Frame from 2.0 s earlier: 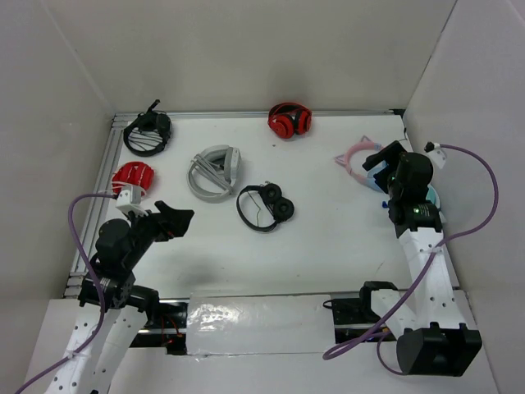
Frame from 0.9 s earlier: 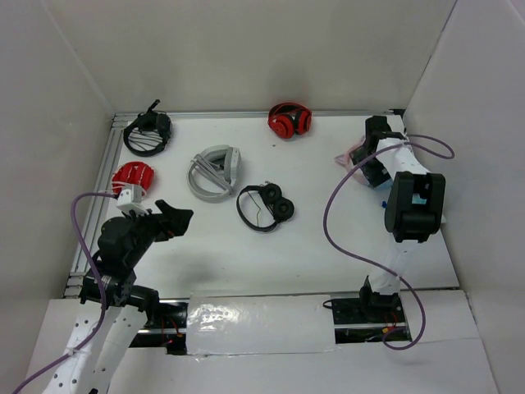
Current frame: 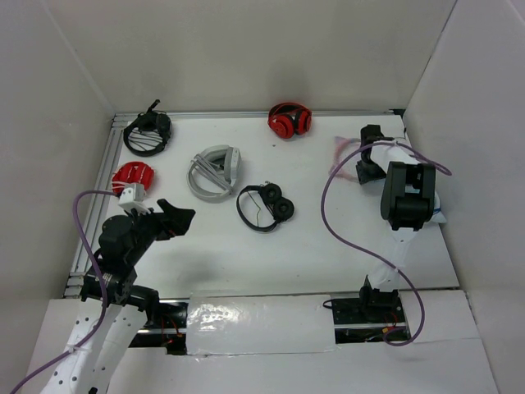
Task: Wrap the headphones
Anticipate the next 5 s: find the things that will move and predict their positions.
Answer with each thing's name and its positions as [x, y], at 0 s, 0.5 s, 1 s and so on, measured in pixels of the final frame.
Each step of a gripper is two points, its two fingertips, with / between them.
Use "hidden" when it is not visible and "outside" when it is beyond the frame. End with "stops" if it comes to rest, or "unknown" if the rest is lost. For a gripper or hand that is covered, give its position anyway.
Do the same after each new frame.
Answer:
pink and blue cat-ear headphones: [363, 160] [326, 160] [277, 184] [259, 185] [258, 189] [259, 192] [256, 184] [246, 175] [225, 160] [218, 164] [212, 160]
robot's left gripper: [171, 213]/[193, 210] [186, 213]/[206, 216] [217, 213]/[231, 219] [238, 206]/[261, 208] [224, 205]/[247, 199] [228, 204]/[236, 203] [221, 178]/[229, 178] [215, 162]/[222, 165] [200, 123]/[205, 126] [195, 123]/[200, 127] [186, 123]/[191, 126]
robot's right gripper: [361, 180]/[362, 184] [350, 174]/[352, 175] [302, 201]/[304, 203] [274, 203]/[276, 205] [272, 206]/[274, 208] [269, 212]/[272, 214] [256, 200]/[283, 203] [309, 193]/[337, 194] [287, 197]/[311, 187] [261, 193]/[280, 174] [269, 205]/[291, 187]

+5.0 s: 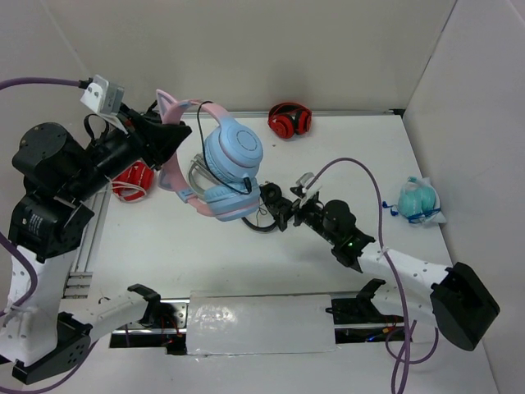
pink and blue cat-ear headphones: [212, 160] [214, 160] [219, 141] [215, 129] [213, 148] [243, 193] [266, 217] [266, 226] [265, 216] [266, 199] [265, 175]
robot's left gripper: [185, 123]/[190, 126] [188, 125]/[193, 128] [192, 120]/[197, 121] [180, 122]/[185, 120] [177, 159]/[181, 157] [210, 186]/[215, 187] [251, 199]/[255, 203] [247, 195]/[250, 199] [250, 179]/[253, 183] [248, 166]/[252, 170] [233, 150]/[238, 153]
robot's right gripper: [268, 207]/[289, 189] [241, 205]/[255, 188] [242, 209]/[242, 209] [260, 241]/[260, 241] [268, 221]/[268, 221] [285, 172]/[285, 172] [292, 155]/[292, 155] [283, 168]/[283, 168] [264, 184]/[267, 176] [246, 199]/[250, 191] [241, 211]/[241, 211]

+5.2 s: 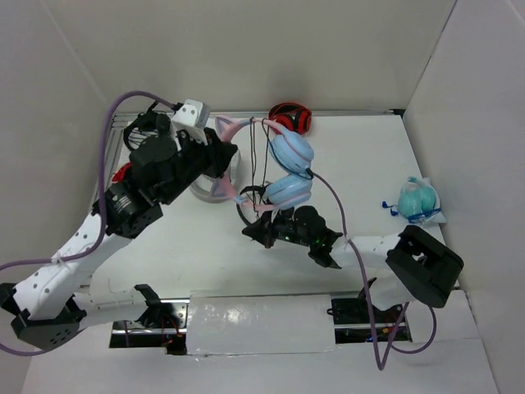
pink and blue cat-ear headphones: [265, 164] [255, 156] [246, 161] [253, 194] [259, 213] [263, 218] [265, 219] [266, 219] [266, 218] [267, 217] [267, 214]
robot's left gripper: [230, 142]/[236, 144] [217, 145]/[222, 144] [210, 164]/[215, 163] [227, 187]/[231, 189] [241, 194]/[245, 197] [246, 199]/[250, 202] [247, 201]/[250, 204] [247, 200]/[251, 202] [247, 201]/[251, 204] [247, 203]/[250, 206] [247, 199]/[251, 201]
robot's right gripper: [242, 230]/[242, 230] [251, 242]/[251, 242] [253, 217]/[253, 217] [255, 204]/[255, 204] [267, 189]/[267, 189] [266, 195]/[266, 191] [265, 191]/[267, 184] [271, 191]/[276, 174] [270, 191]/[277, 172] [273, 180]/[274, 179] [283, 179]/[287, 172]

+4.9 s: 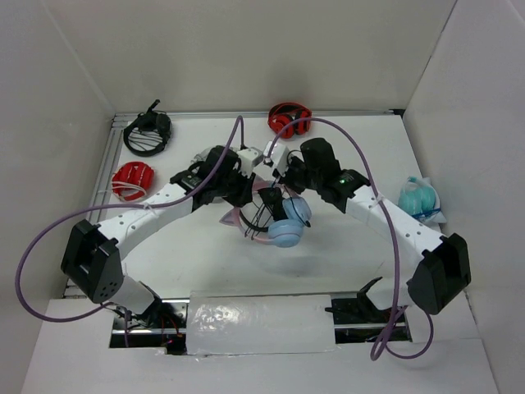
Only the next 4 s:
pink and blue cat-ear headphones: [268, 213] [264, 211] [260, 199] [242, 155] [219, 116] [220, 117] [222, 124] stops
robot's left gripper: [248, 198]/[252, 200] [244, 199]/[248, 201] [240, 189]/[244, 191] [217, 135]/[221, 135] [194, 127]/[198, 125] [195, 131]/[198, 129] [193, 133]/[201, 130] [183, 127]/[204, 119] [192, 168]/[219, 164]
robot's right gripper: [281, 179]/[282, 175] [284, 182]/[293, 169] [293, 172]/[313, 153] [309, 155]/[334, 147] [299, 158]/[326, 156] [292, 169]/[319, 167] [292, 171]/[319, 169] [297, 162]/[326, 163] [312, 189]/[338, 195]

